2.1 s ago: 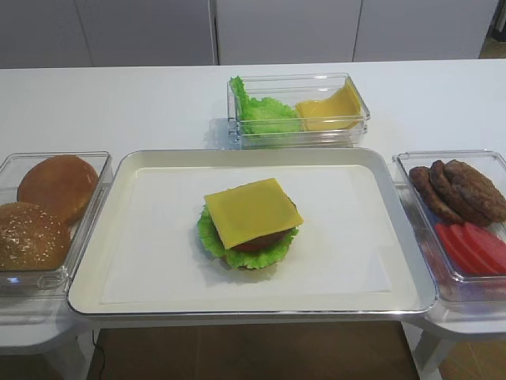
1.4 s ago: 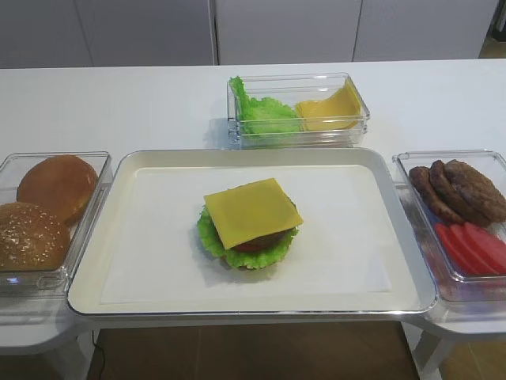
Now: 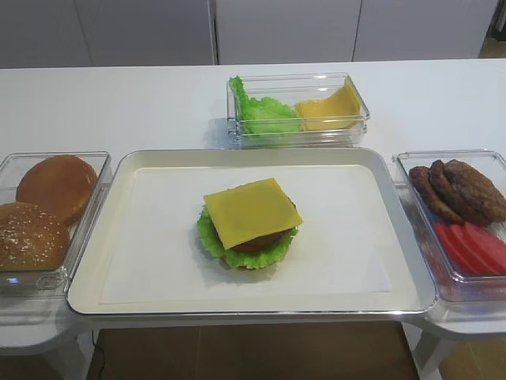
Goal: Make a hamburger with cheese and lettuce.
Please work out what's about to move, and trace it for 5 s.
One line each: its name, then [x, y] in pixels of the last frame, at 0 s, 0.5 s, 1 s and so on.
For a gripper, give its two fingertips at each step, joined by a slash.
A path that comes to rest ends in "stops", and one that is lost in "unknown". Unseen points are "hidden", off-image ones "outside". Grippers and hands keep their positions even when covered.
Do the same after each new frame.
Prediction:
sesame top bun: hidden hidden hidden hidden hidden hidden hidden hidden [1, 196] [8, 77] [78, 87]
plain bun half: [57, 190] [57, 190] [57, 190] [57, 190] [57, 190] [57, 190] [57, 190] [57, 190] [57, 196] [56, 203] [56, 203]
robot's left gripper: outside outside outside outside outside outside outside outside outside outside [43, 73]/[58, 61]

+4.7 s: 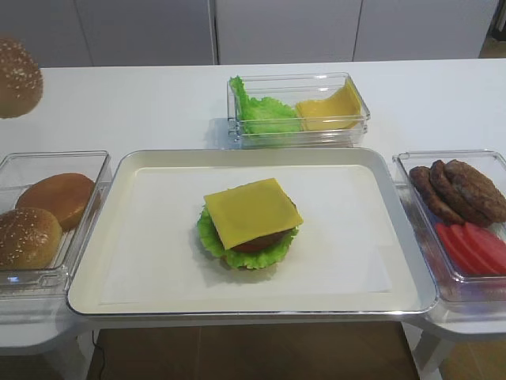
sesame top bun: [8, 77] [131, 96] [193, 129] [233, 167] [244, 174] [252, 174] [252, 179] [252, 185] [252, 188] [252, 191] [250, 194]
robot's left gripper: outside [114, 91]/[128, 78] [200, 133]/[214, 121] [217, 164]/[230, 149] [225, 155]/[236, 136] [239, 176]/[250, 158] [239, 182]/[250, 165] [236, 184]/[247, 167] [236, 184]/[247, 167] [235, 188]/[247, 171] [232, 192]/[247, 170]

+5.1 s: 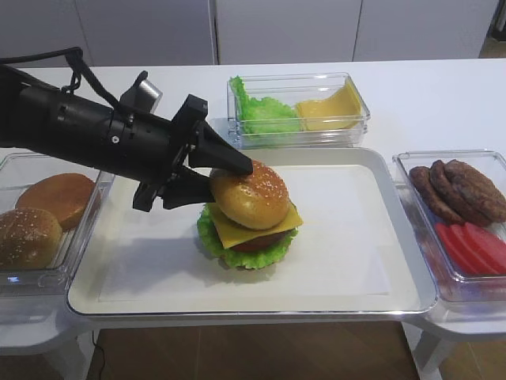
sesame top bun: [249, 195] [248, 196] [247, 199] [245, 202] [246, 205] [242, 207] stops
robot's left gripper: [231, 193]/[248, 169] [231, 196]/[250, 168] [228, 202]/[252, 170] [226, 211]/[251, 177] [225, 222]/[253, 191] [219, 223]/[251, 189] [216, 223]/[251, 187] [201, 229]/[239, 197] [201, 229]/[239, 197] [201, 230]/[239, 196] [204, 230]/[242, 194]

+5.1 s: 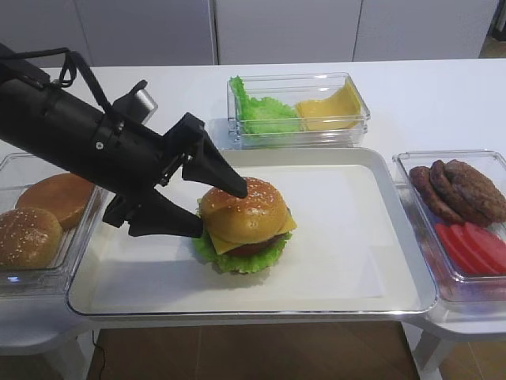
robot's left gripper: [204, 230]/[242, 194] [183, 221]/[224, 192] [103, 188]/[152, 177] outside/[49, 173] outside outside outside stops

